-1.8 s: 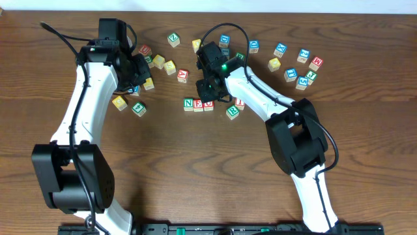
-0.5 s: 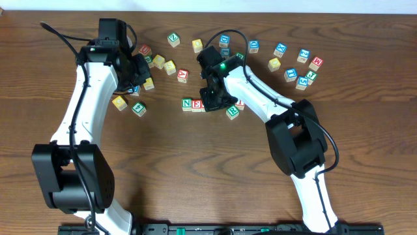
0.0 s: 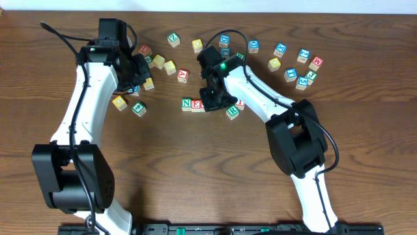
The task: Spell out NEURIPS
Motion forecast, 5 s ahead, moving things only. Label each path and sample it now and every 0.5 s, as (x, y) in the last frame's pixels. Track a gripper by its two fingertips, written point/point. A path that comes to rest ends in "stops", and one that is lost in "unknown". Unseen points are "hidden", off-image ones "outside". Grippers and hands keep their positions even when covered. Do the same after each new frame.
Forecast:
robot's left gripper: (143, 77)/(144, 76) (143, 77)/(144, 76) (142, 75)/(143, 75) (137, 72)/(138, 72) (130, 63)/(131, 62) (96, 57)/(97, 57) stops
robot's right gripper: (213, 107)/(213, 107) (212, 107)/(212, 107) (204, 82)/(204, 82) (194, 71)/(194, 71) (183, 67)/(183, 67) (168, 77)/(168, 77) (176, 84)/(176, 84) (182, 92)/(182, 92) (185, 96)/(185, 96) stops

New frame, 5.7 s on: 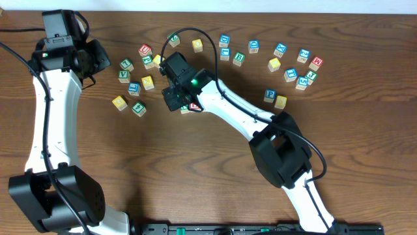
robot's left gripper: (96, 59)/(98, 58) (96, 59)/(98, 59) (96, 60)/(98, 59) (96, 60)/(98, 59) (97, 60)/(98, 59) (97, 60)/(98, 60) (98, 63)/(99, 63) (119, 62)/(120, 62) (132, 66)/(133, 66) (132, 65)/(133, 64) (124, 64)/(126, 64)
robot's right gripper: (174, 98)/(174, 98) (174, 101)/(174, 101) (177, 102)/(177, 102) (178, 100)/(178, 100) (217, 85)/(217, 85) (237, 105)/(237, 104) (239, 107)/(239, 107) (246, 98)/(246, 98) (249, 105)/(249, 105) (237, 118)/(237, 118) (228, 117)/(228, 117)

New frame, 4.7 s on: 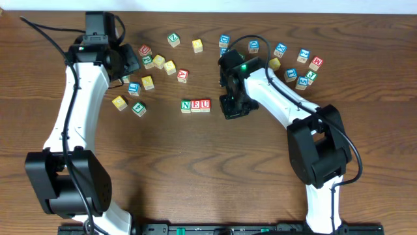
green R block: hidden hidden (228, 108) (228, 108) (227, 107) (225, 107) (221, 107) (216, 108) (216, 108) hidden hidden
robot's right gripper: (233, 116)/(233, 116) (225, 116)/(225, 116) (231, 109)/(231, 109) (238, 107)/(238, 107) (236, 109)/(236, 109) (234, 109)/(235, 109) (231, 108)/(231, 107) (224, 109)/(225, 109) (226, 115)/(226, 115) (221, 115)/(221, 115) (220, 114)/(220, 113)

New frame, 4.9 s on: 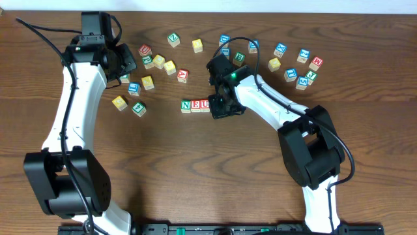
robot's right gripper: (220, 114)/(220, 113) (219, 113)/(219, 113) (220, 114)/(220, 114) (239, 99)/(239, 99) (249, 98)/(249, 98) (249, 98)/(249, 98) (249, 102)/(249, 102) (248, 102)/(248, 102) (246, 104)/(246, 104) (243, 96)/(243, 96) (240, 97)/(240, 97)

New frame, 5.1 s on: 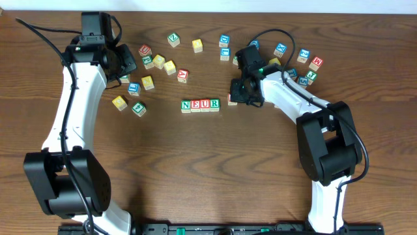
red I block: (233, 99) (227, 101) (227, 101) (226, 101) (225, 102) stops
robot's right gripper: (239, 96)/(239, 96) (233, 98)/(233, 98) (233, 97)/(233, 97) (231, 99)/(231, 99) (231, 97)/(231, 97) (226, 87)/(226, 87) (224, 92)/(224, 92) (224, 93)/(224, 93) (224, 95)/(224, 95) (223, 86)/(223, 86) (234, 103)/(234, 103)

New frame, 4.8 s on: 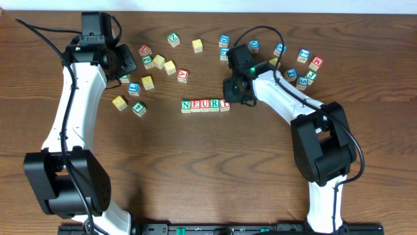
robot's right gripper: (233, 97)/(233, 97) (230, 108)/(230, 108) (229, 107)/(229, 107) (229, 106)/(229, 106) (233, 105)/(233, 105) (245, 86)/(246, 86) (250, 87)/(251, 87) (256, 86)/(257, 86) (262, 82)/(263, 82) (275, 78)/(276, 78) (277, 85)/(277, 85)

